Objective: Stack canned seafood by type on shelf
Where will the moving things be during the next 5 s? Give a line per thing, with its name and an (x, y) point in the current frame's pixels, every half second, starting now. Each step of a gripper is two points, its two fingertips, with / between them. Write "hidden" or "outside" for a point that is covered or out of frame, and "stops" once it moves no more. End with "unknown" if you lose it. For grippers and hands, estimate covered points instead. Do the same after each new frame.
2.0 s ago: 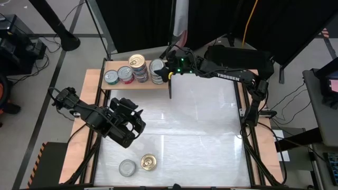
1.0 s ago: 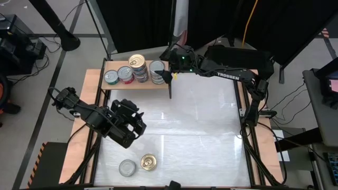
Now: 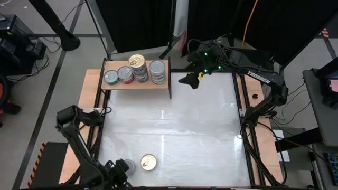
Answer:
silver-lidded can with green label: (127, 167) (127, 167) (127, 166) (127, 166) (127, 166) (126, 167) (125, 168) (129, 160) (137, 144) stops
robot's left gripper: (127, 178)/(127, 178) (124, 173)/(124, 173) (122, 175)/(122, 175) (121, 174)/(121, 174) (121, 172)/(121, 172) (121, 171)/(121, 171) (119, 174)/(119, 175) (123, 169)/(123, 169) (134, 148)/(134, 148) (132, 147)/(132, 147) (133, 149)/(133, 149)
robot's right gripper: (178, 80)/(183, 70) (191, 91)/(194, 79) (195, 88)/(198, 76) (193, 87)/(197, 75) (193, 87)/(197, 75) (193, 87)/(196, 74) (193, 87)/(196, 75) (191, 87)/(195, 74) (192, 87)/(195, 75) (193, 89)/(196, 77) (195, 91)/(199, 79)

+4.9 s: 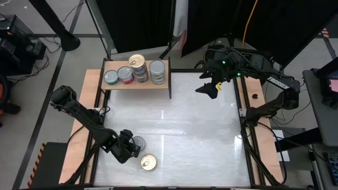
silver-lidded can with green label: (138, 144) (138, 144) (134, 143) (125, 141) (118, 139) (119, 140) (120, 142) (125, 144) (133, 101) (143, 60) (156, 55)
robot's left gripper: (133, 150)/(133, 150) (131, 148)/(131, 148) (128, 150)/(128, 150) (121, 166)/(121, 166) (117, 134)/(119, 143) (117, 126)/(112, 139) (123, 135)/(117, 146) (127, 141)/(124, 147) (140, 123)/(142, 128) (135, 58)/(136, 56) (153, 59)/(152, 56)
robot's right gripper: (195, 91)/(199, 79) (195, 90)/(198, 78) (194, 89)/(197, 77) (194, 89)/(197, 77) (191, 86)/(195, 74) (190, 93)/(195, 83) (186, 95)/(192, 85) (184, 93)/(190, 84) (181, 85)/(188, 76) (181, 53)/(188, 47) (168, 55)/(170, 54)

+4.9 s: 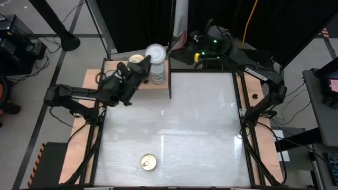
silver-lidded can with green label: (155, 55) (159, 55) (158, 53) (158, 54) (159, 56) (158, 59) (158, 63) (158, 65) stops
robot's left gripper: (151, 58)/(150, 55) (155, 59)/(154, 56) (154, 56)/(153, 53) (156, 68)/(157, 66) (152, 115)/(155, 118) (152, 126)/(155, 129) (152, 126)/(155, 129) (151, 128)/(154, 131) (151, 128)/(155, 131) (151, 127)/(155, 130) (141, 144)/(144, 147)
robot's right gripper: (170, 55)/(172, 51) (165, 54)/(167, 57) (162, 52)/(163, 53) (167, 43)/(168, 46) (161, 54)/(163, 55) (160, 60)/(162, 61) (158, 61)/(162, 61) (155, 59)/(159, 59) (151, 59)/(156, 58) (151, 63)/(156, 55) (158, 45)/(163, 34)

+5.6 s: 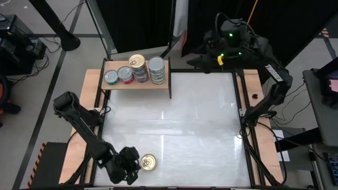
gold pull-tab can with blue label: (148, 162) (148, 162) (148, 162) (149, 162) (149, 162) (147, 163) (142, 164) (138, 164) (136, 156) (136, 144) (136, 134)
robot's left gripper: (140, 168)/(140, 168) (140, 163)/(140, 164) (140, 162)/(140, 162) (140, 163)/(140, 163) (139, 169)/(139, 169) (143, 167)/(143, 167) (139, 170)/(139, 170) (127, 178)/(127, 178) (129, 157)/(127, 162) (132, 135)/(122, 144) (140, 132)/(130, 136)
robot's right gripper: (186, 62)/(190, 52) (190, 72)/(193, 65) (187, 88)/(190, 79) (189, 98)/(191, 87) (188, 97)/(191, 86) (188, 95)/(191, 83) (188, 95)/(191, 83) (188, 95)/(191, 83) (188, 95)/(192, 83) (196, 103)/(201, 93) (196, 104)/(201, 93)

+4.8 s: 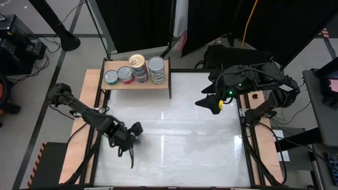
gold pull-tab can with blue label: (136, 138) (137, 129) (138, 125) (144, 120) (147, 98) (135, 56) (132, 38) (140, 52) (140, 53) (139, 56) (137, 57)
robot's left gripper: (139, 135)/(128, 141) (143, 129)/(132, 132) (143, 122)/(136, 125) (144, 118)/(138, 122) (154, 98)/(154, 107) (126, 32)/(135, 36) (119, 39)/(124, 37) (133, 51)/(137, 48) (134, 52)/(137, 49) (135, 55)/(138, 52) (131, 56)/(134, 54)
robot's right gripper: (196, 104)/(201, 93) (196, 104)/(201, 93) (196, 104)/(201, 92) (196, 102)/(201, 90) (195, 97)/(200, 84) (190, 69)/(197, 56) (192, 63)/(200, 50) (195, 68)/(202, 55) stops

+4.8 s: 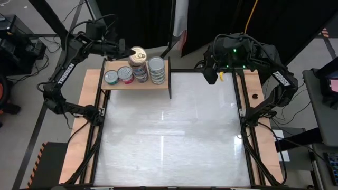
robot's left gripper: (132, 55)/(135, 53) (128, 55)/(133, 52) (127, 48)/(133, 46) (115, 36)/(117, 38) (104, 53)/(104, 53) (116, 72)/(116, 72) (117, 86)/(117, 86) (124, 96)/(124, 96) (130, 102)/(130, 102) (132, 106)/(132, 106) (132, 112)/(132, 112)
robot's right gripper: (196, 69)/(203, 55) (195, 68)/(202, 55) (195, 68)/(202, 55) (196, 72)/(198, 59) (193, 65)/(193, 65) (189, 87)/(189, 87) (186, 106)/(186, 106) (193, 117)/(193, 117) (196, 117)/(196, 117) (200, 116)/(200, 116) (200, 117)/(200, 117)

